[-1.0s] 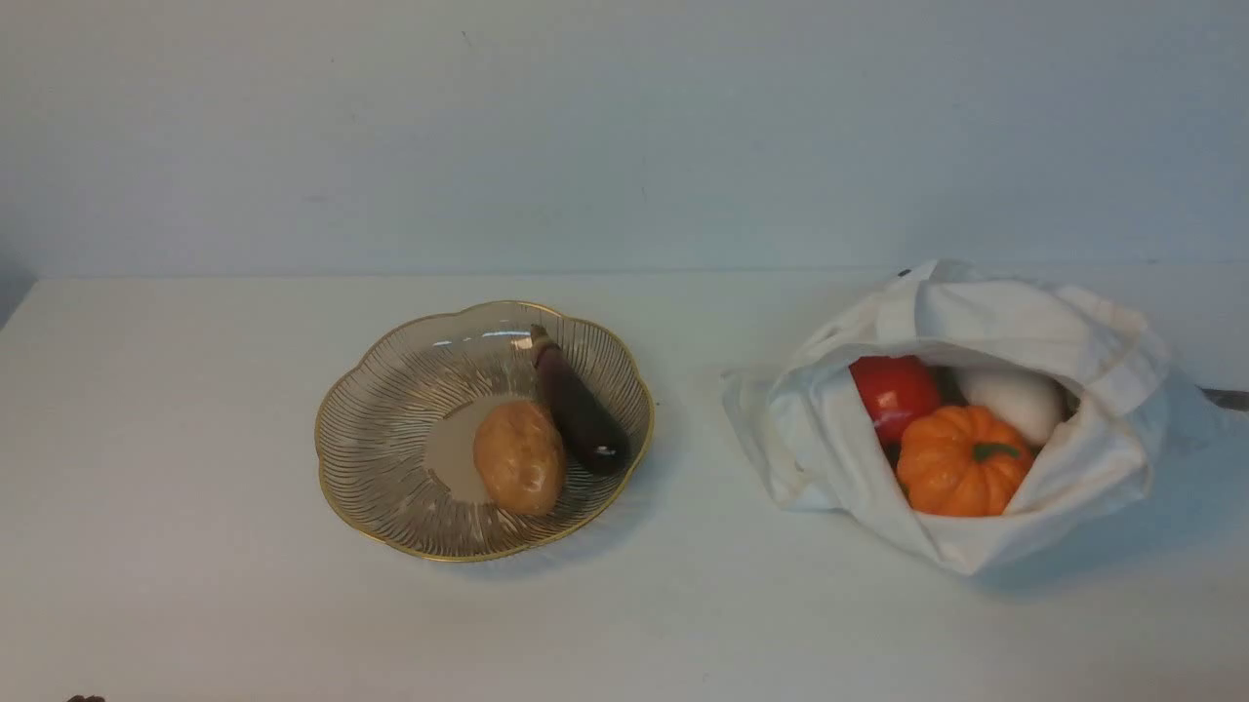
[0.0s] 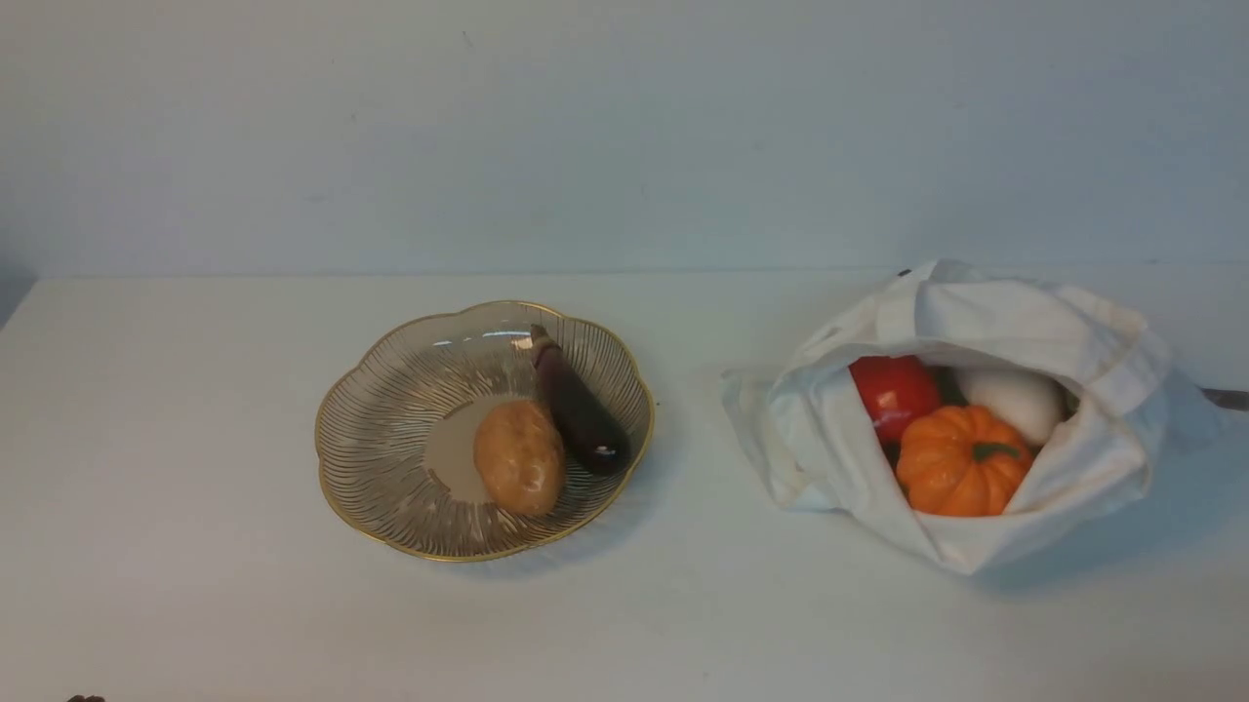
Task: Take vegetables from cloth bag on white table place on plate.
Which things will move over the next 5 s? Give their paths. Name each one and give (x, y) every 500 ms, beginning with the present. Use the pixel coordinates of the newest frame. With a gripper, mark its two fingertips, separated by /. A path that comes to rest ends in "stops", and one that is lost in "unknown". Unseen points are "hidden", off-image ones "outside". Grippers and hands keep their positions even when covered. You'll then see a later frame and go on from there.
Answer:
small orange pumpkin: (964, 464) (964, 464) (964, 464) (964, 464) (964, 465) (964, 465) (927, 436) (767, 416) (515, 456) (413, 413) (469, 379)
robot's right gripper: outside outside outside (1083, 363)/(1083, 363) (991, 434)/(1003, 427) (974, 466)/(1020, 433) (990, 419)/(995, 416) (780, 345)/(785, 343) (458, 380)/(464, 376) (418, 420)/(475, 384) outside

